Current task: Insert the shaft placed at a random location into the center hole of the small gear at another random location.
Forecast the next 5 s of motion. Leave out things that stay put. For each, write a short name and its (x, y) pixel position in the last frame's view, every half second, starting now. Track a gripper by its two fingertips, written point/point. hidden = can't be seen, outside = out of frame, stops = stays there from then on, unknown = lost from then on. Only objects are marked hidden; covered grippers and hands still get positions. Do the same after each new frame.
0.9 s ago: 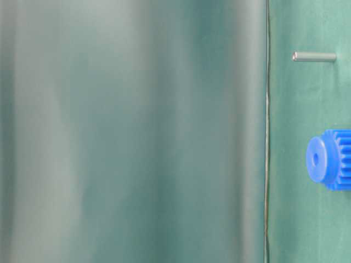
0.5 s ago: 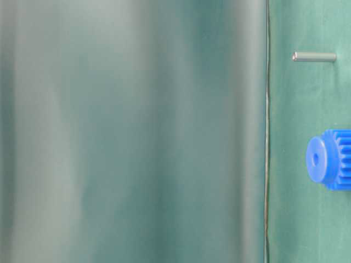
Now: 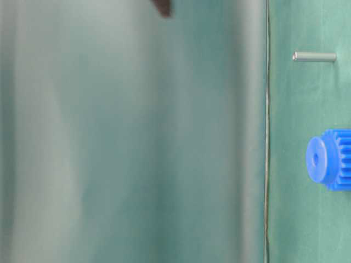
silver metal shaft: (314, 56) (314, 56) (314, 56) (313, 56) (285, 57) (276, 82) (273, 112) (270, 143) (280, 154) (289, 160) (290, 161)
black robot gripper: (167, 16)/(165, 11) (273, 54)/(260, 51) (300, 63)/(285, 58) (300, 63)/(293, 60) (269, 63)/(264, 61) (259, 88)/(255, 86) (256, 120)/(252, 117) (253, 151)/(248, 148) (262, 162)/(258, 159) (272, 169)/(267, 165) (272, 170)/(267, 166)

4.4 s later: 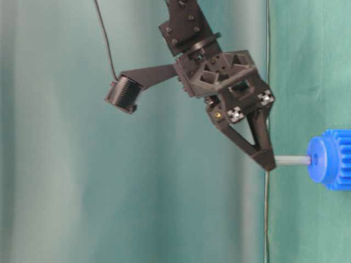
silver metal shaft: (289, 160) (290, 161) (290, 162) (291, 163) (291, 161) (291, 160) (295, 159) (314, 158) (329, 158) stops
black robot gripper: (271, 168)/(267, 165) (272, 170)/(267, 166) (273, 171)/(268, 168) (273, 173)/(268, 169) (273, 171)/(268, 167) (272, 169)/(267, 166) (275, 168)/(271, 165) (296, 168)/(291, 164) (307, 168)/(302, 163) (288, 170)/(278, 162) (278, 172)/(265, 162)

